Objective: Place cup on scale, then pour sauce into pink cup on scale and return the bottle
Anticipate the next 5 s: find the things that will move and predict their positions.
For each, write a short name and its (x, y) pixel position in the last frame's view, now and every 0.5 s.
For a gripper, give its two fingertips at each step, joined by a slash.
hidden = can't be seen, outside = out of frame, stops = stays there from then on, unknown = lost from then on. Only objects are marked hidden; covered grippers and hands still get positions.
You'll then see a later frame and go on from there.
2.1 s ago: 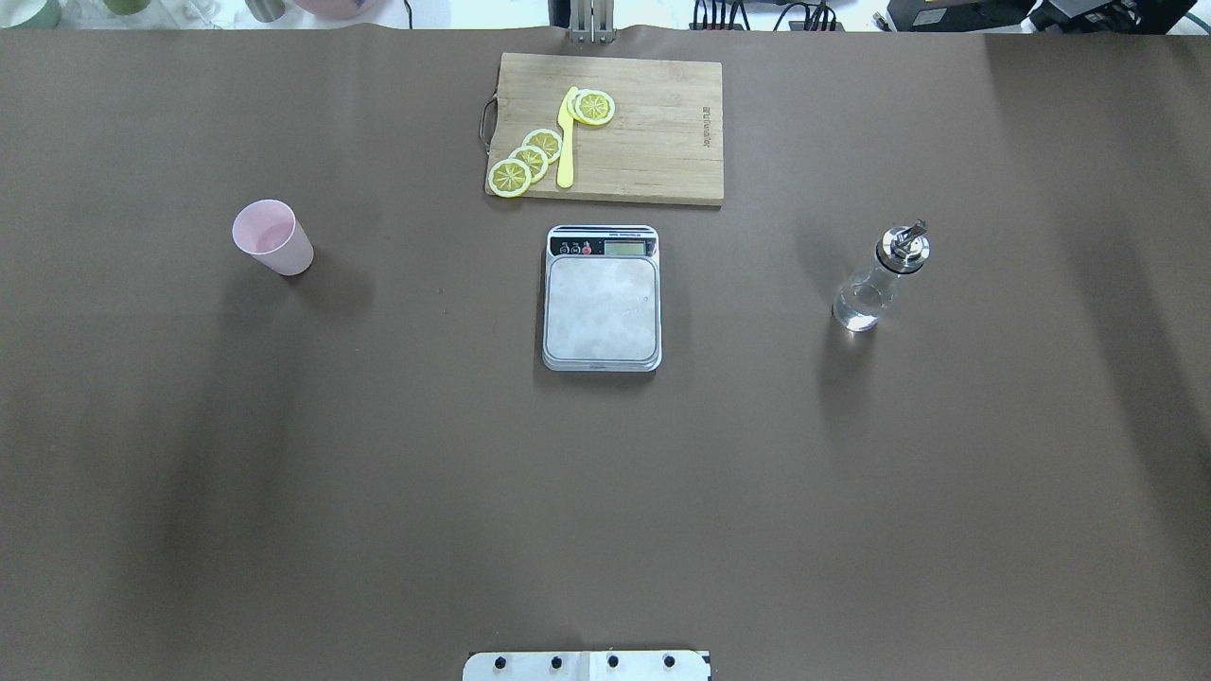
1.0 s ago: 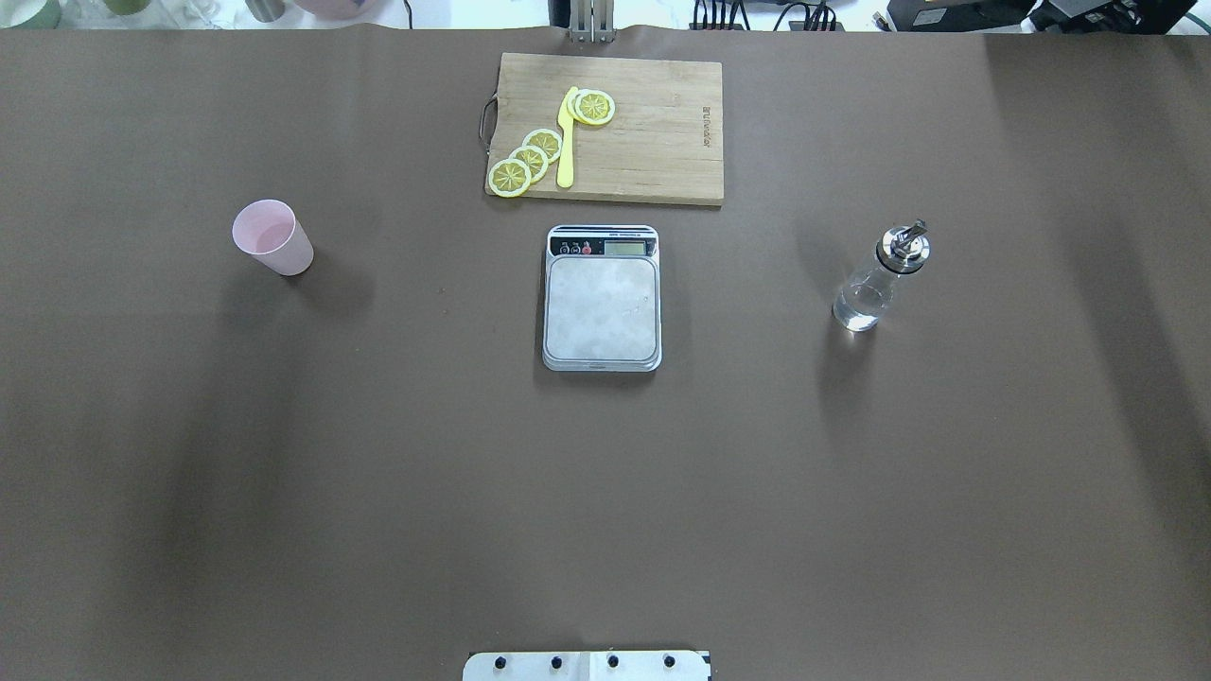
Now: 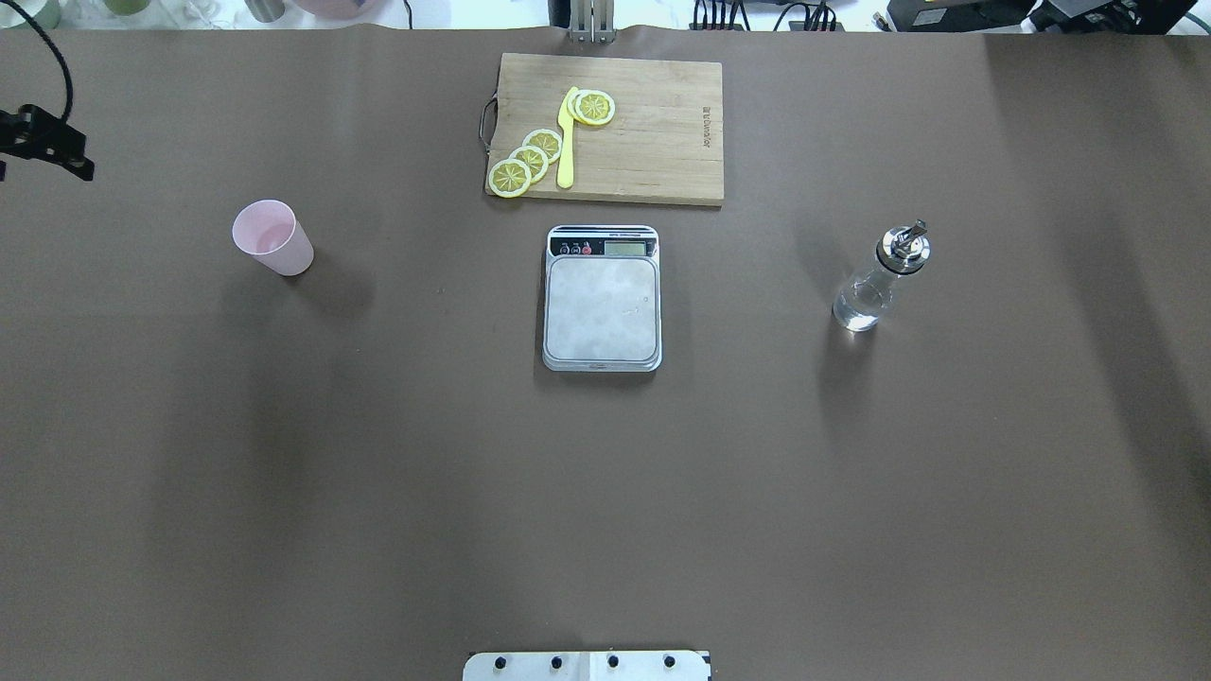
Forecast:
pink plastic cup: (272, 236) (272, 236) (272, 236) (272, 236) (279, 227) (310, 191) (433, 177) (588, 235) (596, 260) (603, 285) (600, 284)
robot's left gripper: outside/(82, 172) (140, 199)/(215, 194) (181, 216)/(252, 210) (203, 231)/(268, 228) (238, 240)/(273, 236) (271, 194)/(273, 193) (409, 177)/(411, 176) (561, 249)/(563, 248) (576, 284)/(578, 284) (572, 292)/(574, 291) (494, 276)/(552, 251)

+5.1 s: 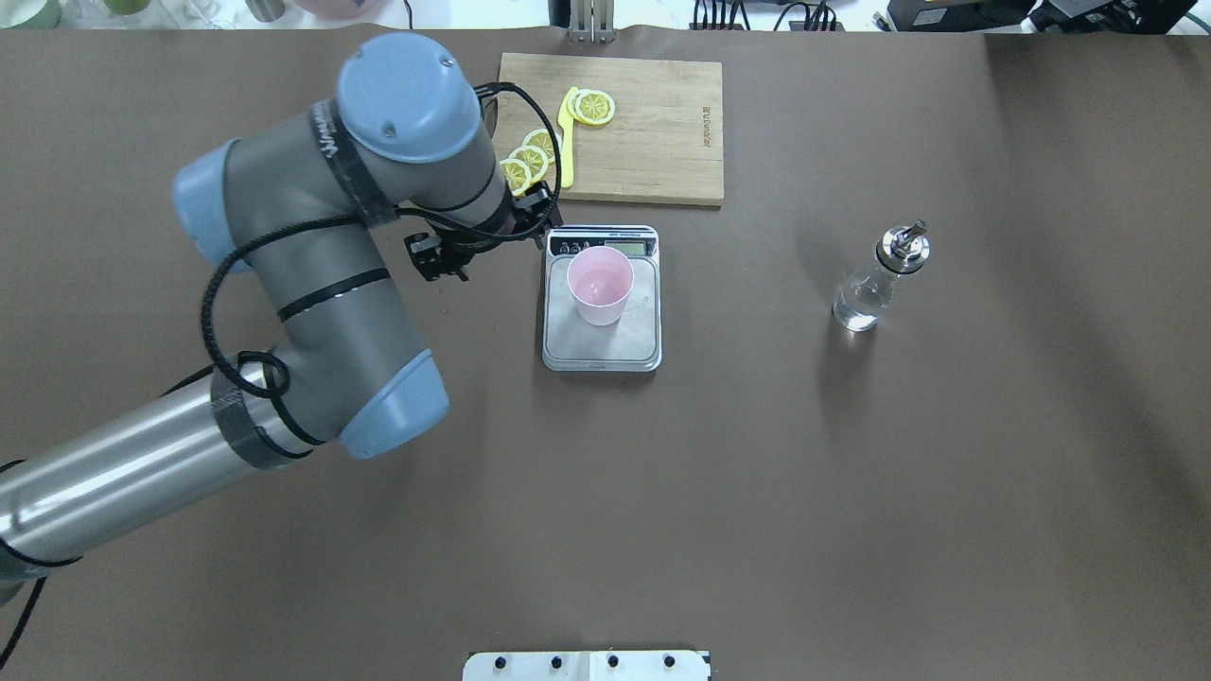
clear glass bottle with metal spout: (880, 278) (880, 278) (880, 278) (880, 278) (880, 278) (880, 278) (880, 278) (880, 278) (880, 278) (872, 260) (856, 226)
robot's left gripper: (466, 269)/(532, 242) (301, 225)/(381, 201) (223, 220)/(306, 201) (211, 226)/(294, 207) stops
robot's right gripper: outside (1184, 138)/outside (1028, 259)/(1109, 250) (945, 330)/(1023, 320) (884, 328)/(957, 319) (850, 317)/(921, 307) (839, 314)/(909, 304) (833, 305)/(902, 294) (836, 293)/(907, 281) (825, 276)/(892, 266) (825, 247)/(875, 238)

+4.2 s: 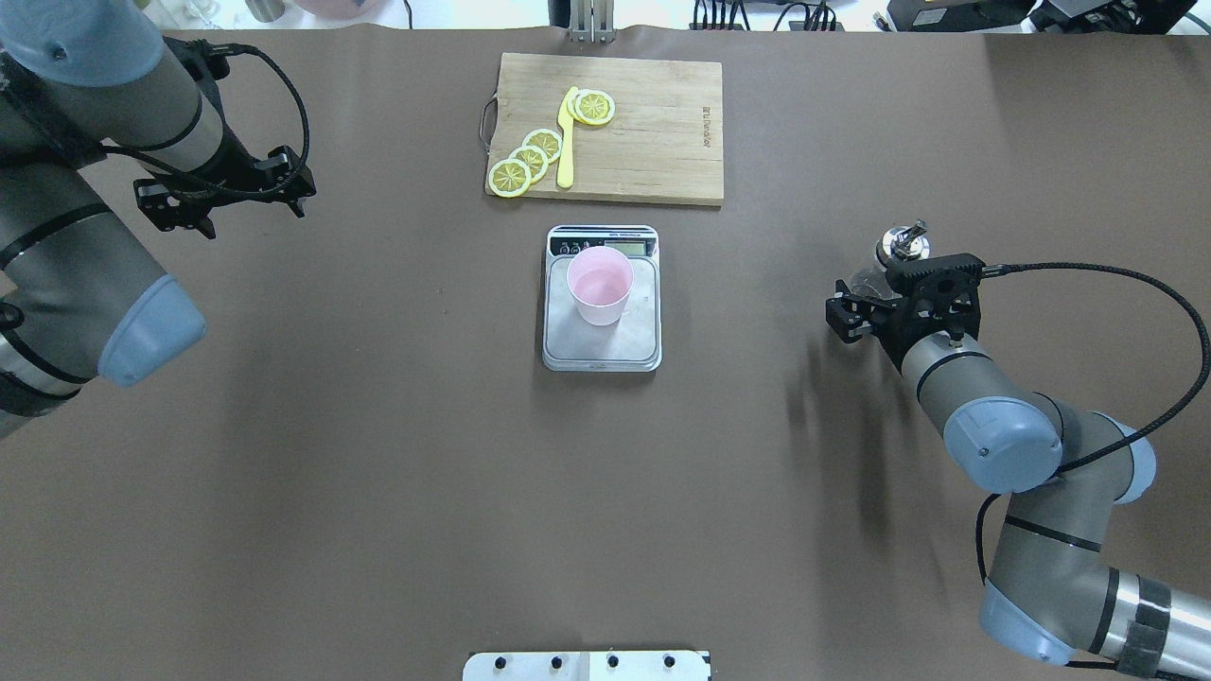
clear glass bottle with metal spout: (880, 278) (864, 244) (849, 210) (820, 193) (784, 205) (747, 217) (737, 209) (745, 201) (752, 207) (753, 212) (742, 218)
robot's left gripper: (215, 228)/(296, 210) (214, 228)/(296, 209) (212, 230)/(292, 212) (204, 227)/(285, 209) (173, 221)/(255, 205) (150, 220)/(234, 207) stops
robot's right gripper: (837, 286)/(907, 275) (825, 263)/(875, 256) (827, 224)/(878, 210) (799, 204)/(848, 174) (763, 249)/(789, 208) (731, 240)/(743, 200) (724, 208)/(728, 172) (735, 199)/(735, 167) (744, 205)/(743, 174) (741, 208)/(746, 178) (726, 217)/(745, 185)

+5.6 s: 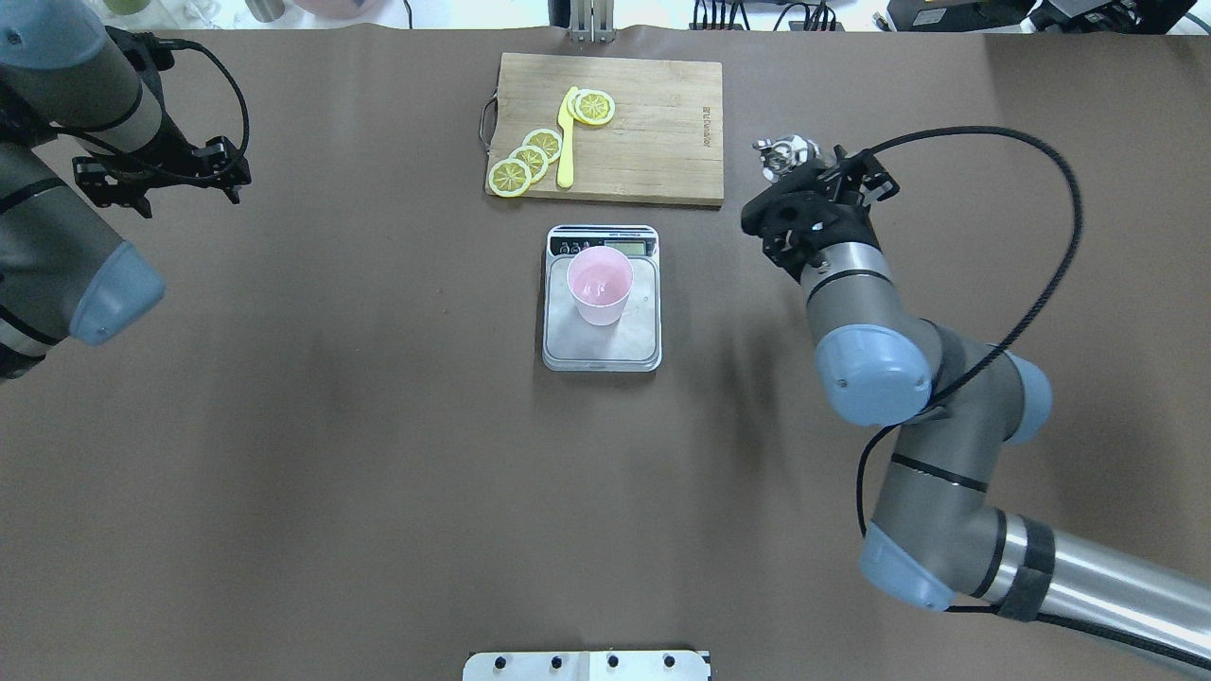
clear glass bottle with metal spout: (799, 189) (901, 205) (968, 227) (973, 237) (972, 241) (971, 245) stops
robot's right gripper: (788, 186)/(835, 153) (896, 194)/(949, 178) (934, 222)/(981, 216) (937, 228)/(983, 222) (938, 233)/(984, 226) (937, 235)/(983, 229) (931, 239)/(989, 230) (938, 257)/(1004, 246) (949, 320)/(1013, 305) (1026, 332)/(1087, 315) (1152, 266)/outside

